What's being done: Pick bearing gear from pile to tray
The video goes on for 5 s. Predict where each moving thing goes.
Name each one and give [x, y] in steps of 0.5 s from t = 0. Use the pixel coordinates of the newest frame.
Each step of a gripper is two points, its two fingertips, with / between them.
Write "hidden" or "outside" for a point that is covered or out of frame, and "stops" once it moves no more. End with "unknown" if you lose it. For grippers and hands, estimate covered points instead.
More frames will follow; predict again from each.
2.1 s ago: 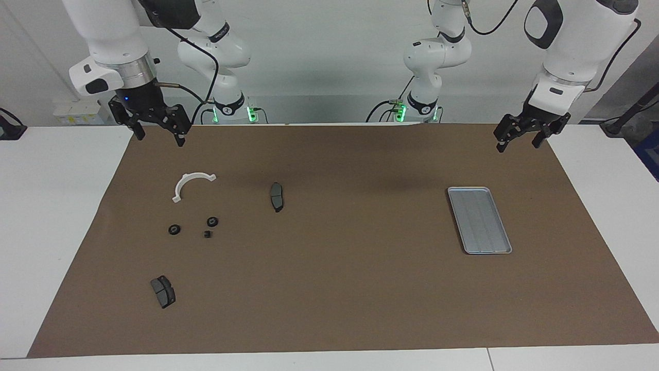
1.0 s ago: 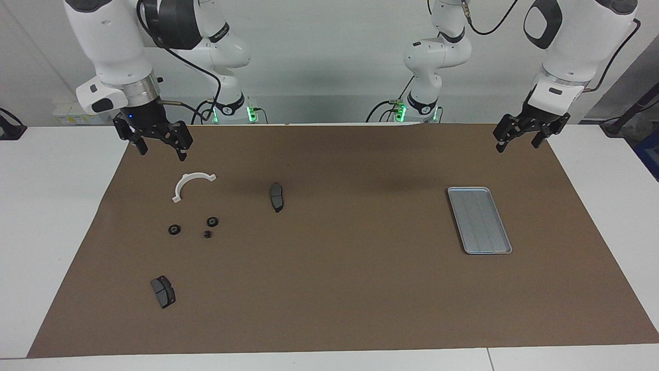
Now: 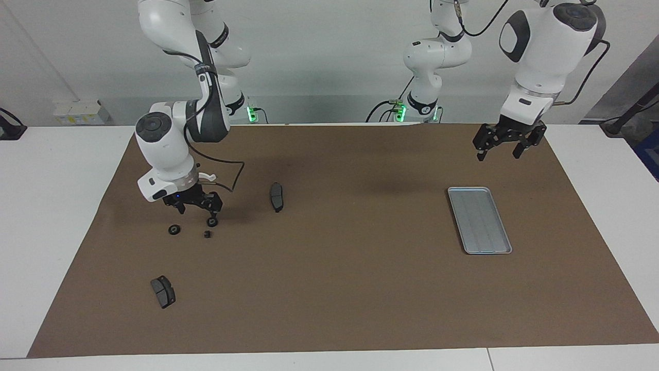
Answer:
black bearing gear: [212, 222] [212, 222] [212, 222] [236, 217] [292, 202] [313, 197] [336, 196] [345, 199] stops
robot's left gripper: [477, 159]/[510, 156] [452, 166]/[484, 164] [432, 178]/[464, 177] [431, 180]/[459, 180] [421, 193]/[446, 191] [394, 208]/[419, 205] [380, 225]/[404, 220] [370, 217]/[393, 213] [344, 207]/[366, 204] [336, 203]/[355, 201] [336, 203]/[352, 201]
robot's right gripper: [186, 214]/[215, 218] [198, 225]/[221, 227] [208, 226]/[219, 227] [230, 220]/[240, 221] [287, 205]/[297, 207] [323, 197]/[332, 199] [337, 200]/[351, 203] [320, 200]/[345, 206] [267, 205]/[292, 210] [196, 217]/[223, 219] [156, 225]/[183, 225]

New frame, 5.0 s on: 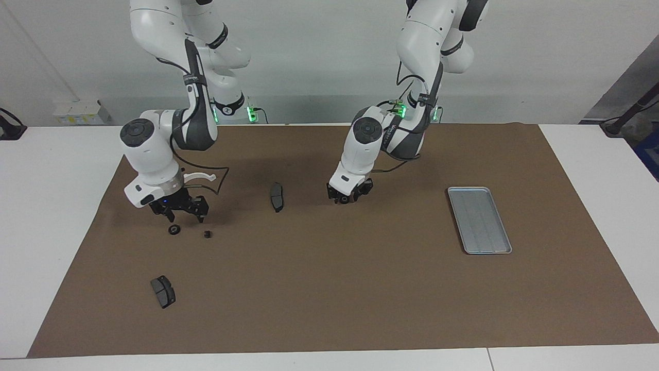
black bearing gear: [345, 199] [345, 199] [346, 200] [349, 202] [373, 207] [459, 220] [471, 224] stops
black bearing gear: [174, 229] [174, 229] [180, 227] [204, 220] [240, 212] [311, 204] [343, 202] [349, 203] stops
robot's left gripper: [336, 203]/[352, 201] [336, 201]/[349, 199] [338, 200]/[348, 199] [340, 201]/[349, 199] [382, 218]/[392, 215] [467, 225]/[477, 223] [468, 220]/[479, 218] [461, 221]/[480, 218] [399, 219]/[418, 216] [349, 210]/[367, 209] [338, 204]/[354, 204]
robot's right gripper: [156, 226]/[183, 226] [165, 232]/[184, 231] [168, 229]/[179, 229] [187, 219]/[198, 219] [252, 215]/[262, 216] [309, 207]/[319, 208] [340, 206]/[350, 208] [340, 203]/[358, 206] [312, 213]/[338, 218] [256, 235]/[271, 237] [216, 242]/[227, 244]

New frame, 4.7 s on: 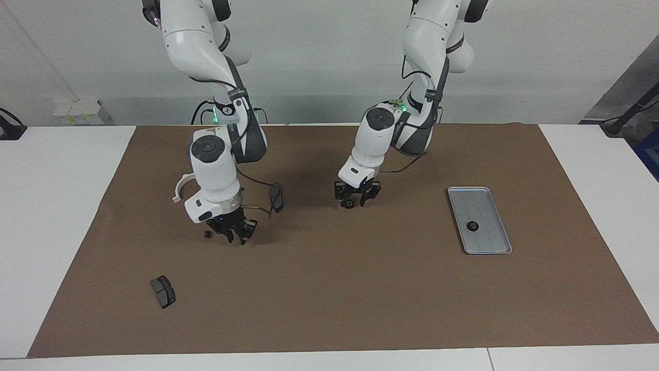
black bearing gear: [349, 204] [349, 204] [349, 204] [349, 204] [364, 209] [412, 217] [463, 219] [479, 214] stops
small black gear: [207, 234] [207, 234] [206, 234] [203, 233] [201, 230] [201, 229] [212, 227] [259, 217] [327, 209] [351, 210] [352, 211]
robot's left gripper: [342, 207]/[360, 206] [340, 205]/[355, 205] [343, 207]/[358, 207] [343, 208]/[356, 208] [352, 211]/[362, 211] [431, 225]/[441, 224] [479, 219]/[489, 219] [472, 211]/[496, 212] [431, 218]/[458, 215] [387, 222]/[412, 215] [363, 227]/[386, 222]
robot's right gripper: [233, 241]/[245, 243] [211, 240]/[222, 242] [198, 238]/[209, 239] [191, 233]/[204, 234] [193, 230]/[206, 231] [196, 229]/[203, 230] [224, 224]/[231, 226] [301, 204]/[308, 206] [338, 206]/[345, 207] [342, 209]/[358, 213] [299, 208]/[327, 215]

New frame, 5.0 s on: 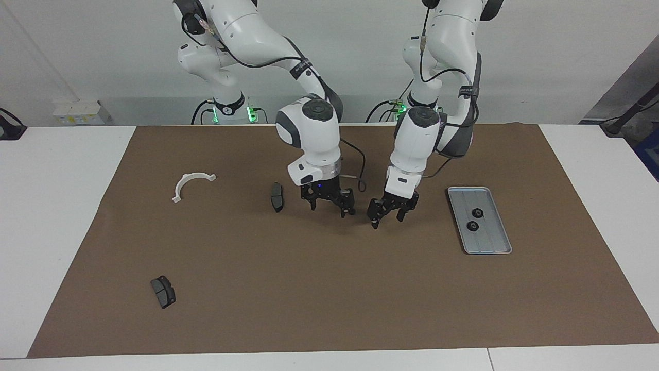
small black gear: [352, 211] [352, 211] [352, 211] [352, 211] [360, 214] [424, 221] [452, 212] [460, 205] stops
robot's left gripper: [367, 228]/[389, 222] [337, 219]/[357, 217] [342, 216]/[357, 215] [347, 216]/[355, 215] [352, 216]/[358, 215] [425, 229]/[432, 228] [456, 211]/[463, 211] [458, 206]/[471, 207] [463, 193]/[492, 195] [480, 174]/[513, 175] [485, 157]/[520, 158]
robot's right gripper: [303, 209]/[331, 215] [236, 198]/[266, 204] [182, 173]/[214, 178] [155, 154]/[191, 159] [168, 155]/[204, 159] stops

